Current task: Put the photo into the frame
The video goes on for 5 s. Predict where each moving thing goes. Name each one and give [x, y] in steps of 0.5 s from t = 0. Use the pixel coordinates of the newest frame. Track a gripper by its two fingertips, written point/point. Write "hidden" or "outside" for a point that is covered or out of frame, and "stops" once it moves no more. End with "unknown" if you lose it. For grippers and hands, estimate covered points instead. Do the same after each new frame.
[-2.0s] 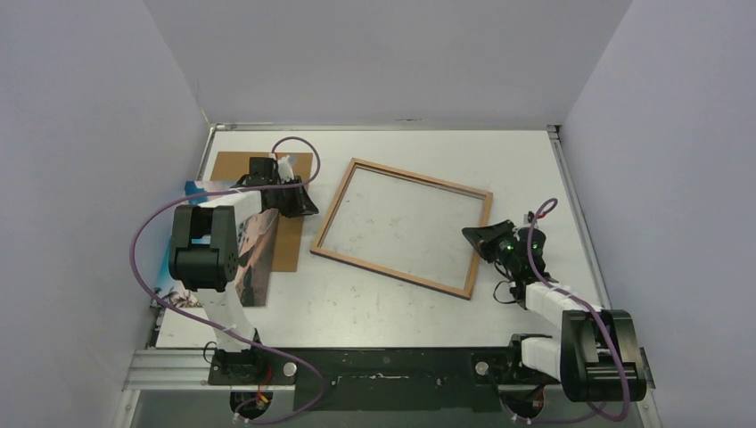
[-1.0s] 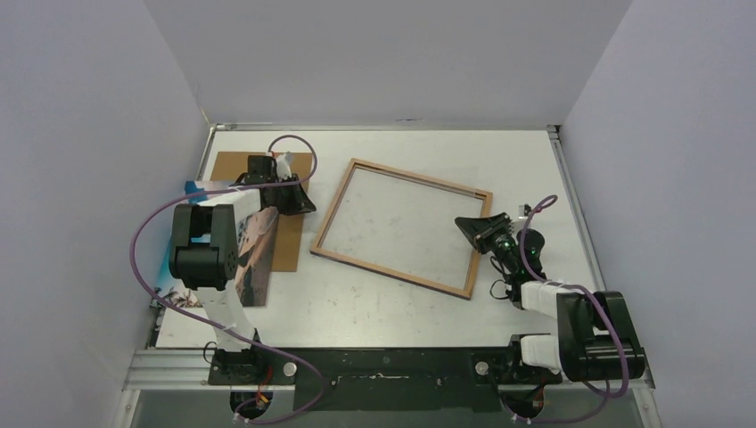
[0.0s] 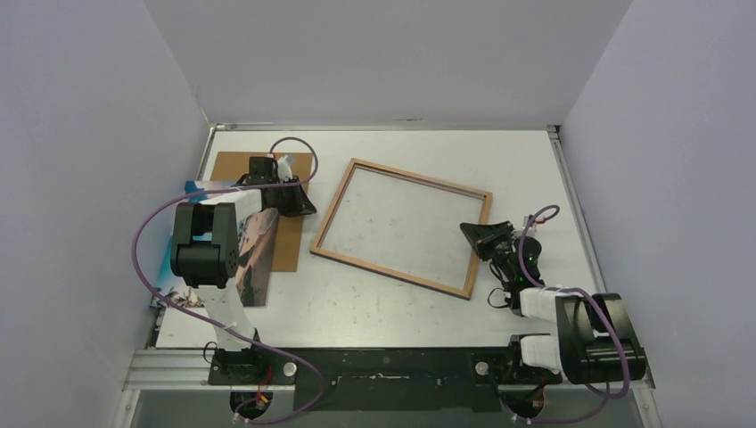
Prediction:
robot's right gripper: [462, 224]/[462, 226] [457, 200]/[458, 201] [457, 213]/[457, 215] [458, 220]/[458, 222] [459, 215]/[458, 217] [459, 205]/[458, 207] [459, 211]/[458, 213] [459, 228]/[459, 231] [458, 230]/[458, 233] [457, 224]/[458, 226] [455, 217]/[457, 218]

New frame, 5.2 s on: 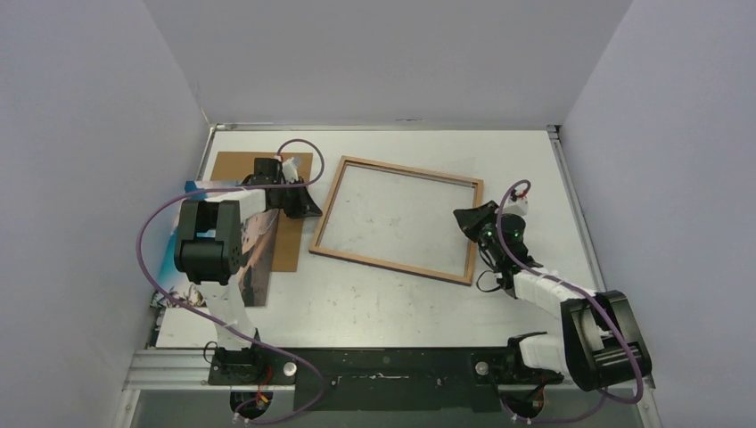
robot's right gripper: [455, 211]/[457, 213] [454, 213]/[456, 215] [452, 213]/[455, 214] [450, 211]/[452, 212] [449, 212]/[451, 213] [444, 219]/[455, 221] [441, 221]/[456, 224] [441, 222]/[458, 224] [439, 226]/[462, 227] [437, 224]/[463, 225] [433, 222]/[464, 223]

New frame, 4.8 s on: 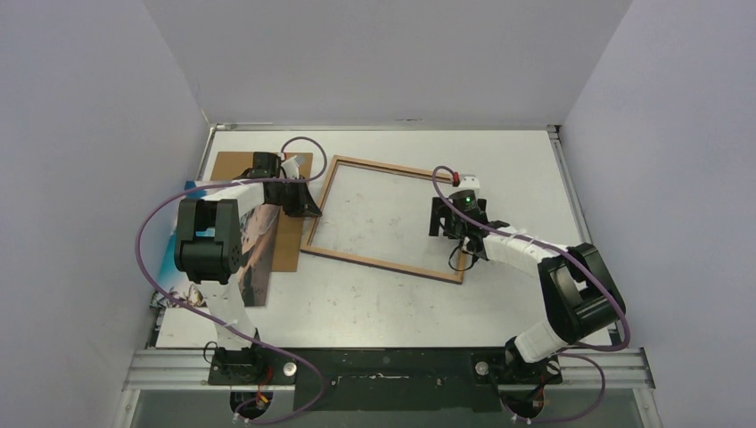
wooden picture frame: [392, 218] [392, 218] [392, 218] [392, 218] [392, 218] [392, 218] [396, 222] [404, 228] stops
clear sheet: [392, 218] [392, 218] [392, 218] [392, 218] [392, 218] [392, 218] [396, 222] [404, 228] stops
robot's left gripper: [321, 214]/[322, 213] [321, 214]/[322, 213] [321, 214]/[322, 213] [320, 211]/[322, 211] [307, 213]/[315, 212] [294, 242]/[303, 247] [291, 238]/[300, 246] [311, 218]/[320, 225] [318, 192]/[328, 199] [232, 216]/[254, 230] [231, 262]/[248, 294]
robot's right gripper: [434, 225]/[464, 226] [442, 218]/[463, 219] [448, 222]/[457, 223] [444, 223]/[458, 224] [437, 157]/[456, 160] [439, 170]/[457, 172] [448, 182]/[464, 185] [465, 211]/[482, 216] [467, 220]/[487, 227] [449, 200]/[477, 207] [415, 207]/[443, 209]

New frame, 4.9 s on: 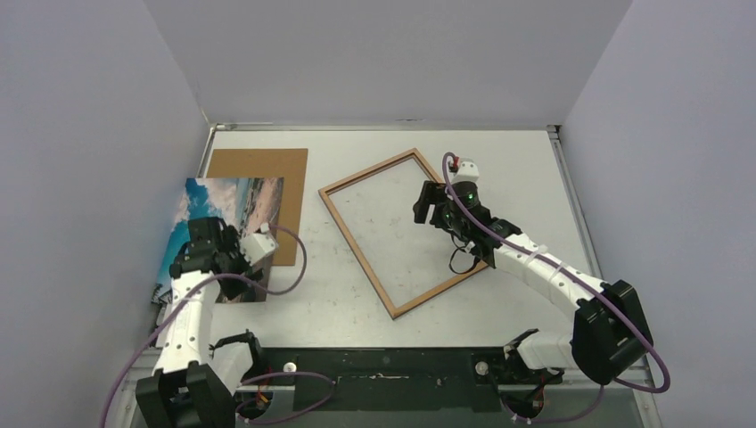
beach photo: [221, 239] [221, 239] [221, 239] [221, 239] [221, 238] [223, 238] [241, 223] [266, 214] [286, 221] [279, 220] [271, 218]
robot's left gripper: [219, 255]/[239, 284] [264, 254]/[280, 285] [256, 262]/[275, 288] [253, 265]/[266, 281] [252, 265]/[260, 274] [253, 272]/[258, 278] [255, 274]/[255, 276] [233, 206]/[234, 207] [232, 215]/[233, 217] [235, 208]/[236, 210] [232, 205]/[232, 207]
robot's right gripper: [416, 207]/[444, 209] [416, 207]/[444, 210] [419, 206]/[447, 210] [421, 203]/[449, 207] [424, 198]/[451, 203] [428, 195]/[454, 201] [425, 190]/[451, 195] [415, 174]/[443, 163] [381, 175]/[400, 132] [343, 245]/[345, 202] [320, 243]/[319, 207]

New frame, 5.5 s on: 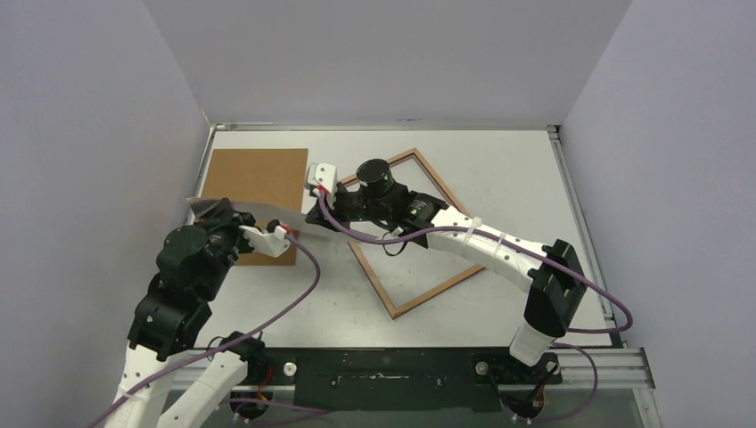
beach photo: [262, 216] [294, 184] [328, 189] [360, 206] [392, 220] [398, 221] [403, 225] stops
robot's left gripper: [229, 198]/[230, 200] [193, 160]/[235, 186] [165, 148]/[222, 156] [190, 159]/[236, 160] [217, 188]/[256, 191] [223, 193]/[260, 196] [225, 194]/[263, 197] [229, 195]/[265, 198] [202, 216]/[237, 218] [174, 238]/[210, 238] [183, 243]/[210, 243]
robot's right gripper: [307, 218]/[308, 214] [318, 185]/[320, 182] [316, 177]/[319, 174] [389, 179]/[392, 177] [420, 191]/[423, 190] [423, 193]/[429, 191] [423, 196]/[449, 187] [436, 192]/[465, 184] [373, 199]/[406, 187] [303, 252]/[328, 233] [289, 245]/[311, 230]

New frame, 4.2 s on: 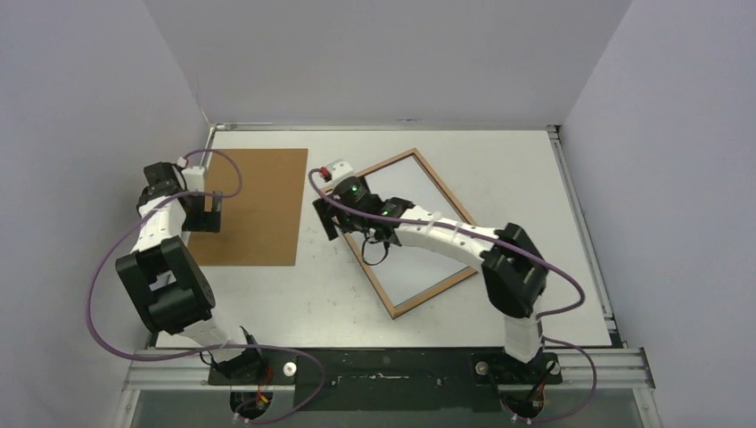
wooden picture frame: [406, 228] [406, 228] [406, 228] [406, 228] [411, 227] [423, 223] stops
beach photo: [406, 228] [406, 228] [406, 228] [406, 228] [411, 227] [423, 223] stops
brown backing board: [250, 207] [250, 207] [251, 207] [253, 210] [258, 217] [267, 229] [267, 229] [265, 229] [264, 226] stops
robot's left gripper: [182, 228]/[217, 229] [180, 244]/[212, 245] [188, 242]/[209, 243] [193, 243]/[211, 245] [210, 251]/[225, 257] [221, 261]/[241, 272] [206, 260]/[232, 262] [206, 261]/[233, 260] [213, 250]/[232, 249] [217, 245]/[236, 245] [219, 248]/[237, 247]
robot's right gripper: [329, 224]/[357, 208] [293, 247]/[317, 230] [288, 243]/[311, 229] [283, 242]/[305, 228] [309, 243]/[332, 230] [319, 236]/[344, 225] [305, 245]/[331, 236] [301, 243]/[327, 237] [295, 240]/[320, 238] [299, 228]/[323, 232] [296, 220]/[321, 224]

